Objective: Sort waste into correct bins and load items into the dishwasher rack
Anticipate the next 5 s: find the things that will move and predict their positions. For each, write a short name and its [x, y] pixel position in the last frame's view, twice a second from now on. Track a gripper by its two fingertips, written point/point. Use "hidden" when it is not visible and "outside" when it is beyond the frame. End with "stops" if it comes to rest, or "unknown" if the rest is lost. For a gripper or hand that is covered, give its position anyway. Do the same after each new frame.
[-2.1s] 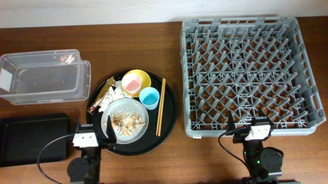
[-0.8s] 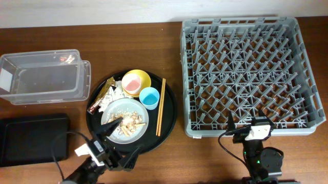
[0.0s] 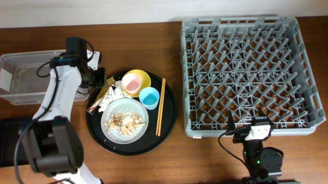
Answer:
gold snack wrapper: [101, 96] [101, 84] [77, 66] [51, 75] [39, 86] stops
crumpled white napkin: [113, 96] [113, 96] [113, 96] [113, 96] [113, 96] [113, 97] [82, 63] [48, 66] [54, 79] stops
robot's left gripper: [95, 82]/[105, 81] [104, 93]/[106, 93] [81, 60]/[81, 60] [33, 63]/[40, 41] [95, 86]/[111, 82] [105, 101]/[115, 98] [81, 61]/[81, 61] [27, 74]/[47, 55] [5, 99]/[27, 70] [4, 111]/[24, 81] [5, 112]/[24, 82]
robot's right gripper: [231, 112]/[258, 109] [231, 112]/[258, 109] [231, 112]/[258, 109] [231, 112]/[258, 109] [231, 112]/[258, 109] [231, 112]/[258, 109] [231, 112]/[258, 109] [231, 112]/[258, 109] [231, 112]/[258, 109] [212, 122]/[233, 111] [214, 99]/[234, 85]

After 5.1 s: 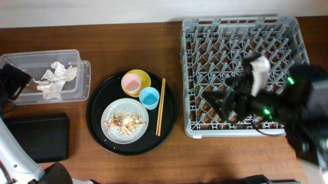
blue cup: [149, 98] [149, 98] [149, 98] hidden [197, 56] [214, 65] [230, 75] [240, 88] stops
pink cup: [131, 83] [131, 83] [131, 83] hidden [131, 83] [131, 83] [131, 83] [131, 83] hidden hidden [219, 54]
robot's right gripper: [203, 95]/[224, 82] [147, 100]/[155, 95] [137, 100]/[144, 95] [140, 101]/[140, 101] [229, 49]/[230, 49] [239, 57]/[239, 57] [248, 75]/[248, 75] [202, 54]/[214, 55] [120, 88]/[126, 84] [123, 74]/[123, 73] [225, 46]/[225, 46]

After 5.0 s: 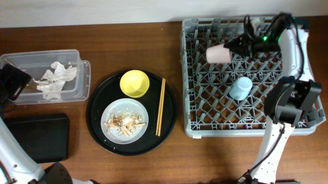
pink cup: [219, 54] [233, 63] [236, 65] [236, 65] [236, 65] [236, 65] [236, 67] [235, 68] hidden hidden [235, 68]
yellow bowl: [135, 84] [135, 84] [135, 83] [136, 81] [226, 21] [236, 33] [238, 40] [240, 47] hidden hidden [241, 49]
robot's right gripper: [225, 46]/[225, 46] [265, 53]/[268, 61] [121, 66]/[133, 59] [123, 87]/[123, 87] [227, 13]/[227, 13] [246, 23]/[247, 25] [261, 11]/[264, 12] [246, 41]/[246, 41] [197, 32]/[220, 31] [158, 91]/[172, 89] [148, 100]/[159, 101]

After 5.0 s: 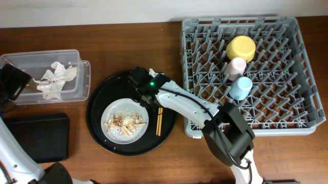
wooden chopstick: [160, 107] [160, 107] [177, 89] [195, 71] [205, 60] stops
wooden chopstick: [162, 107] [162, 107] [162, 108] [163, 109] [163, 109] [164, 109] [170, 105] [185, 94] [199, 84] [208, 78] [208, 78]
robot's left gripper: [5, 112]/[24, 82] [5, 112]/[24, 82] [5, 112]/[24, 82] [5, 112]/[24, 82] [4, 112]/[24, 82] [5, 112]/[24, 82] [4, 112]/[24, 82] [5, 112]/[25, 82] [5, 112]/[24, 82] [5, 111]/[25, 82] [108, 105]/[137, 98]
robot's right gripper: [148, 100]/[159, 101] [149, 101]/[160, 101] [161, 101]/[162, 101] [202, 58]/[215, 57] [157, 91]/[176, 90] [157, 99]/[165, 99] [164, 98]/[164, 98] [210, 48]/[210, 48] [215, 42]/[243, 45] [327, 37]/outside [327, 37]/outside

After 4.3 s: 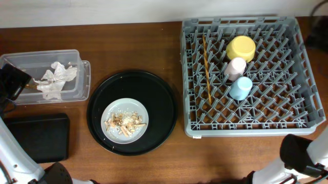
light grey plate: [125, 121] [125, 121] [125, 121] [125, 121] [125, 121] [116, 103] [53, 103] [27, 122] [18, 119] [22, 121] [32, 122]
food scraps: [125, 123] [125, 123] [125, 123] [125, 123] [125, 123] [116, 111] [55, 109] [30, 135] [28, 143] stops
robot's left gripper: [5, 112]/[24, 82] [80, 93]/[104, 78] [141, 110]/[154, 107] [142, 109]/[149, 107] [146, 115]/[147, 115] [141, 99]/[141, 99] [76, 91]/[76, 91] [26, 100]/[26, 100] [2, 102]/[2, 102] [5, 106]/[5, 106] [3, 116]/[3, 116]
robot's right gripper: [312, 33]/outside [327, 37]/outside stops

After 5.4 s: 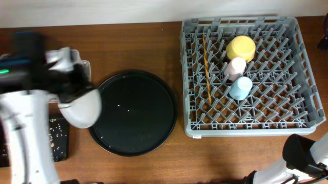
light grey plate: [79, 106] [133, 107] [135, 108] [136, 109] [136, 109] [135, 109] [186, 53] [202, 32] hidden [195, 37] [195, 37]
robot's left gripper: [95, 85]/[95, 85] [151, 104]/[157, 104] [41, 106]/[64, 83] [12, 124]/[30, 96] stops
robot's right gripper: [327, 37]/outside [327, 37]/outside [327, 37]/outside [235, 31]/[256, 36] [138, 98]/[160, 90] [151, 104]/[156, 102] [223, 32]/[223, 32] [223, 36]/[223, 36] [181, 44]/[206, 43] [209, 55]/[247, 52] [228, 97]/[266, 91]

